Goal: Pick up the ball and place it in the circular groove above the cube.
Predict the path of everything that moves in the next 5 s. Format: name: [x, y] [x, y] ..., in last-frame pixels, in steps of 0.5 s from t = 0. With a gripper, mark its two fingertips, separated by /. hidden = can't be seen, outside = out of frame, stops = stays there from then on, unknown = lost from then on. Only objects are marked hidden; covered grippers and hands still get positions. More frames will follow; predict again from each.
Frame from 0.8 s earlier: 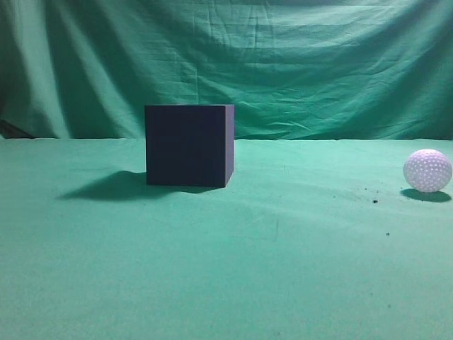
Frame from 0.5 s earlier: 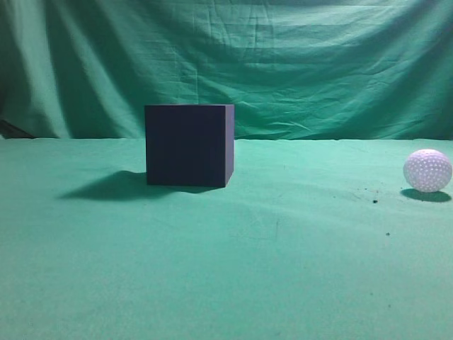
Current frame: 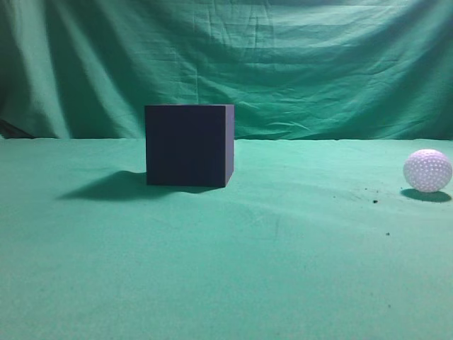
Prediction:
white dimpled ball: [427, 171] [427, 171] [427, 171] [427, 171] [428, 169] [429, 167] [386, 114] [227, 44] [193, 70] [193, 99] [193, 104]
robot's right gripper: outside outside outside outside [434, 123]/outside [394, 182]/[435, 179] [376, 140]/[399, 139] [190, 28]/[213, 33] [173, 86]/[194, 86] [167, 99]/[197, 97] [165, 22]/[191, 27]

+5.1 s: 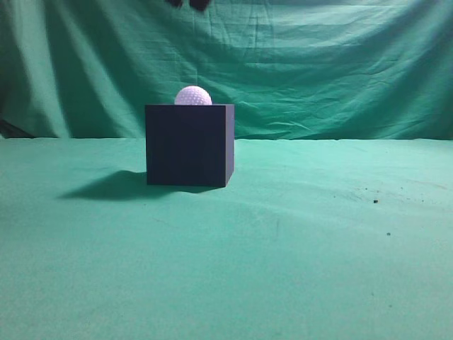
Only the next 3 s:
robot's right gripper: outside/[189, 1] outside outside stops

